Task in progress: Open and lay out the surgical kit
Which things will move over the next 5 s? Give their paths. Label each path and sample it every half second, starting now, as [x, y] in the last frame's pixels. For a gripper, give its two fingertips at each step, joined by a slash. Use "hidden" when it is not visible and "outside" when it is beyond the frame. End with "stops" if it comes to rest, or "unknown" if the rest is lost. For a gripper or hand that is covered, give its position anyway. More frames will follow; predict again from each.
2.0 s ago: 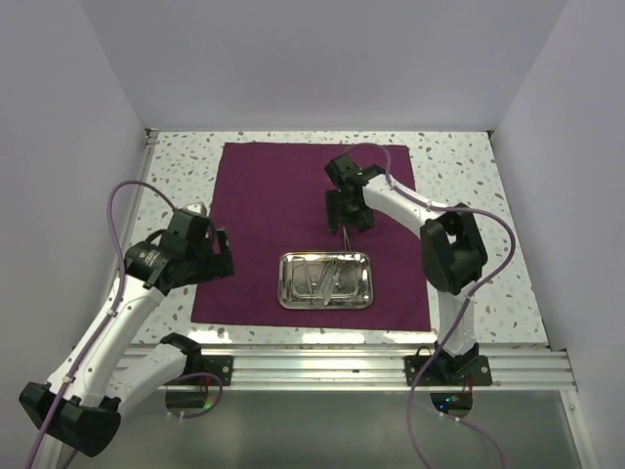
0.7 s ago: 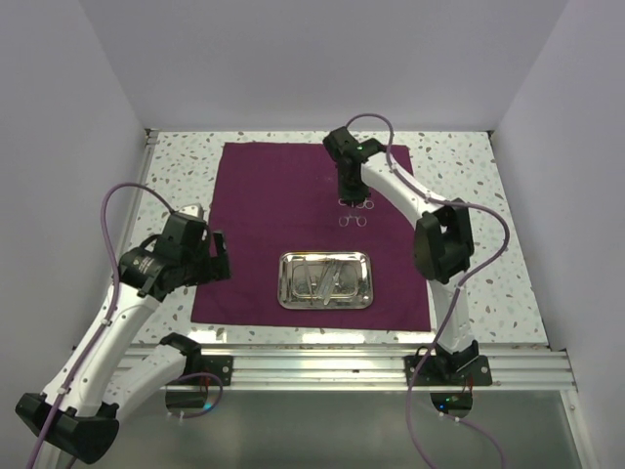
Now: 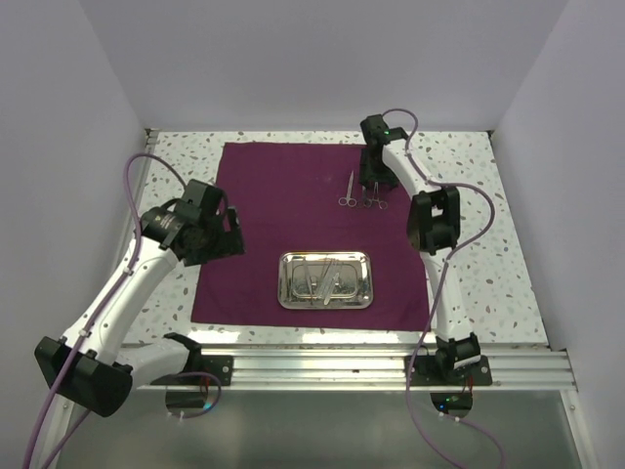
thin steel tweezers: [309, 280] [309, 280] [309, 280] [309, 280] [309, 280] [309, 280] [315, 250] [265, 189] [266, 193] hidden [267, 193]
robot's left gripper: [207, 259]/[241, 251] [215, 243]/[251, 235] [261, 269]/[293, 273] [292, 271]/[319, 274] [299, 273]/[316, 274] [308, 274]/[310, 274] [318, 238]/[320, 239] [265, 175]/[266, 175] [256, 179]/[271, 181] [268, 201]/[292, 205] [289, 274]/[300, 276]
robot's right gripper: [368, 187]/[389, 189] [370, 187]/[396, 192] [383, 241]/[412, 245] [388, 249]/[418, 253] [392, 258]/[422, 260] [393, 258]/[422, 261] [393, 258]/[423, 261] [394, 262]/[424, 265] [394, 264]/[424, 267] stops

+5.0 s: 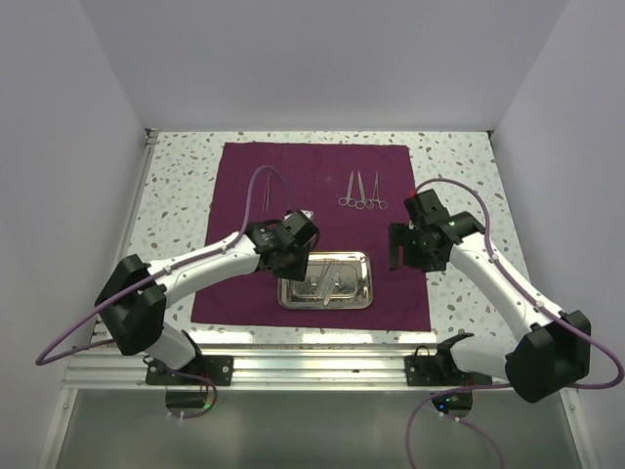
thin steel tweezers: [295, 283] [295, 283] hidden hidden hidden hidden [273, 181] stops
robot's left gripper: [291, 275]/[302, 277] [289, 287]/[299, 288] [287, 296]/[296, 297] [293, 294]/[293, 294] [299, 239]/[299, 239] [267, 193]/[267, 193] [262, 186]/[275, 187] [285, 208]/[304, 213] [316, 265]/[331, 272] [321, 262]/[329, 265] [324, 262]/[324, 262]

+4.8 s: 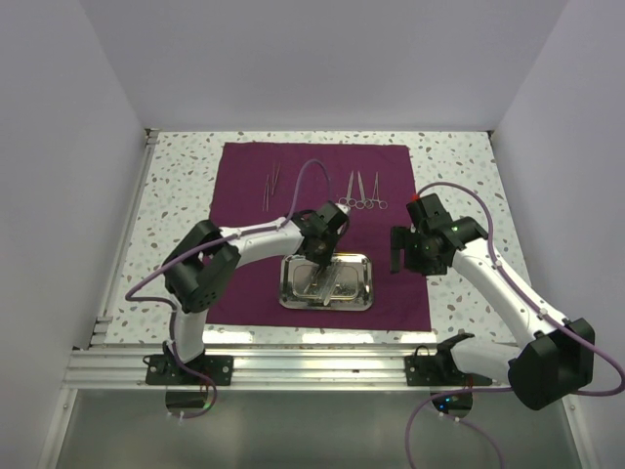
thin steel tweezers: [315, 277] [313, 269] [263, 182] [254, 186] [252, 187] [251, 187] [251, 187] [251, 187] [251, 187] hidden hidden
flat steel scalpel handle: [327, 281] [327, 281] [327, 281] [327, 281] [327, 281] [327, 281] [327, 281] [327, 281] [325, 275] [316, 213] [306, 188]
robot's left gripper: [322, 261]/[326, 263] [321, 253]/[321, 253] [268, 161]/[268, 161] [255, 171]/[257, 172] [251, 174]/[271, 176] [325, 244]/[334, 246] [330, 256]/[337, 259] [330, 259]/[337, 262] [334, 260]/[334, 260] [337, 209]/[337, 209] [297, 164]/[297, 164]

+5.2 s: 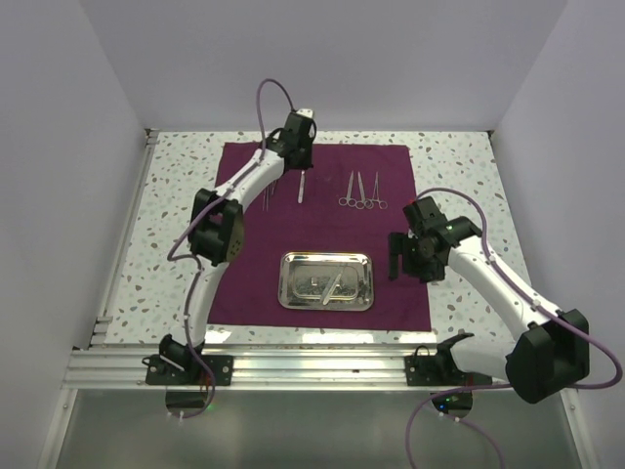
long steel scalpel handle: [332, 287] [332, 287] [332, 287] [332, 287] [332, 287] [332, 287] [332, 287] [332, 287] [335, 287] [327, 280] [319, 225]
robot's left gripper: [304, 164]/[304, 164] [291, 168]/[313, 169] [319, 240]/[336, 246] [325, 258]/[340, 264] [329, 256]/[342, 262] [339, 251]/[351, 255] [342, 263]/[352, 267] [345, 263]/[353, 267] [352, 264]/[352, 264] [344, 258]/[344, 258] [328, 191]/[328, 191]

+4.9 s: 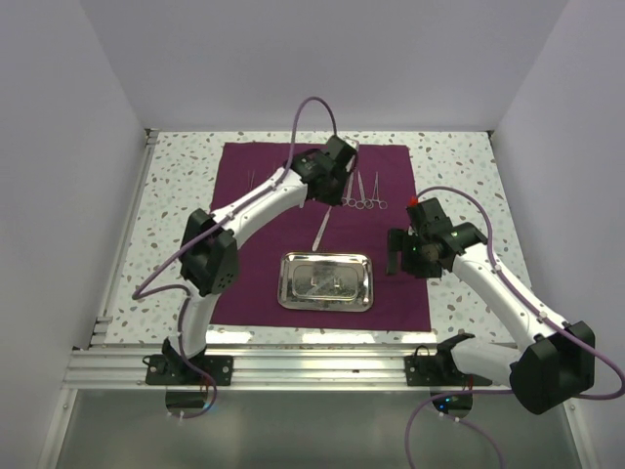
long steel scalpel handle: [321, 229] [303, 197] stops
flat steel scalpel handle: [319, 287] [319, 287] [319, 287] [319, 287] [319, 287] [319, 287] [320, 285] [317, 279] [317, 276] [316, 269] [309, 219]
robot's left gripper: [333, 201]/[333, 201] [307, 171]/[307, 171] [289, 165]/[317, 168] [303, 245]/[324, 255] [307, 276]/[324, 287] [315, 271]/[329, 280] [320, 263]/[332, 270] [314, 257]/[325, 262] [323, 261]/[325, 262] [321, 262]/[321, 262] [319, 193]/[319, 193]

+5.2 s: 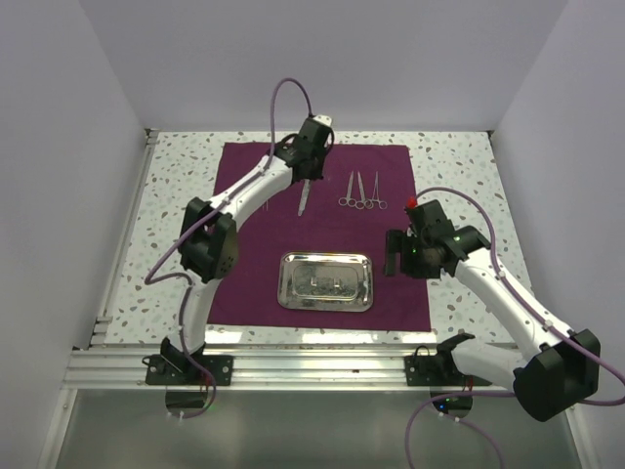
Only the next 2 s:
robot's left gripper: [313, 173]/[313, 173] [308, 172]/[320, 174] [283, 158]/[311, 160] [219, 195]/[257, 195] [208, 200]/[246, 198]
robot's right gripper: [384, 273]/[412, 275] [387, 276]/[415, 279] [381, 227]/[412, 230] [395, 188]/[433, 189] [400, 191]/[438, 192]

